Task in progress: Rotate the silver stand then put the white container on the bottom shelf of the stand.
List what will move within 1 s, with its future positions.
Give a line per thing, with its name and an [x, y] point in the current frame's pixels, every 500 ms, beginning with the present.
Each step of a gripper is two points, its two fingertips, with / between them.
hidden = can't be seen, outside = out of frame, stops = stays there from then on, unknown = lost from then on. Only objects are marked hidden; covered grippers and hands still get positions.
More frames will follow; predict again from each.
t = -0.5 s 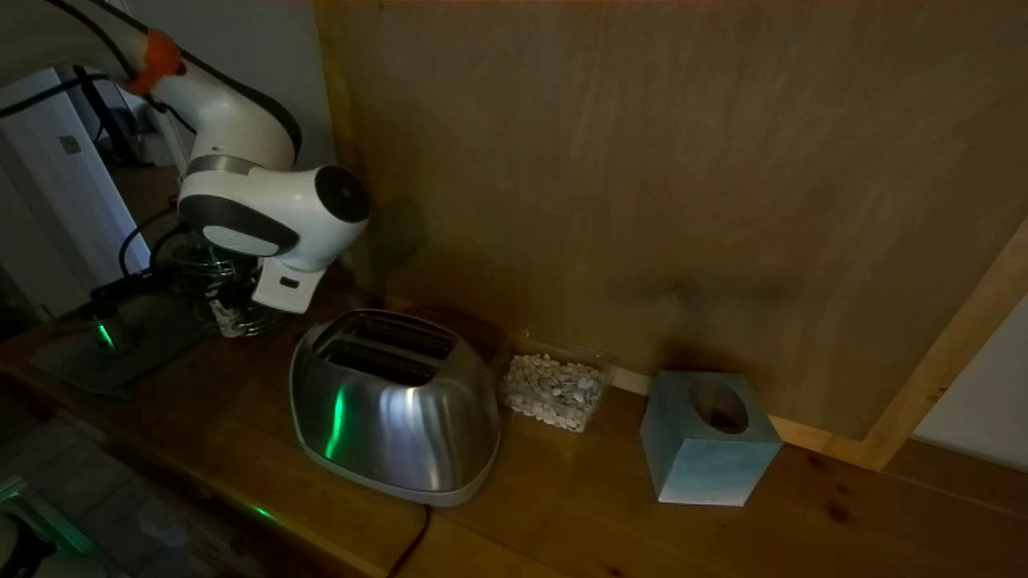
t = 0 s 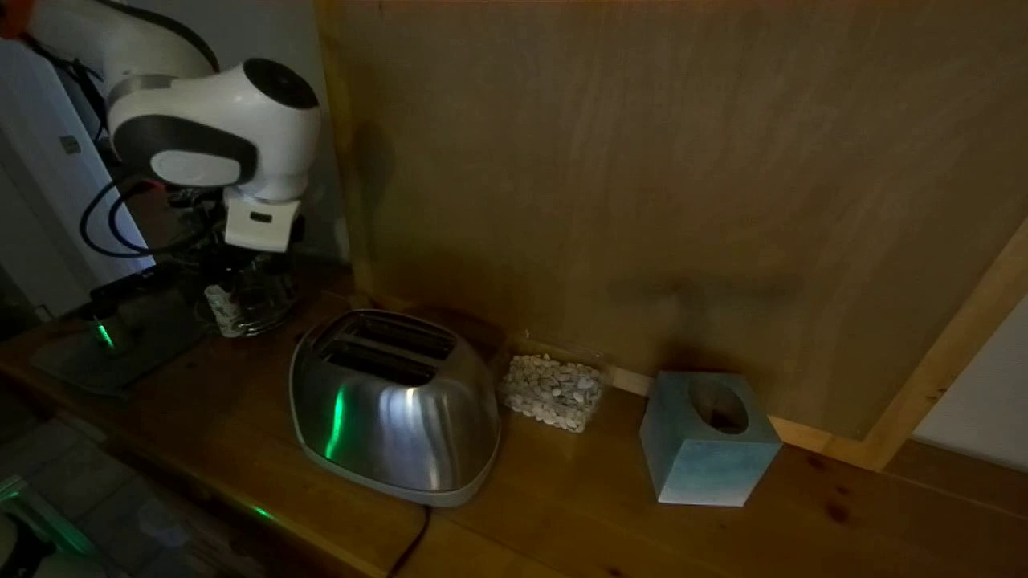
gripper: [226, 288]/[275, 263] [209, 262]/[252, 231] [164, 246]/[193, 212]

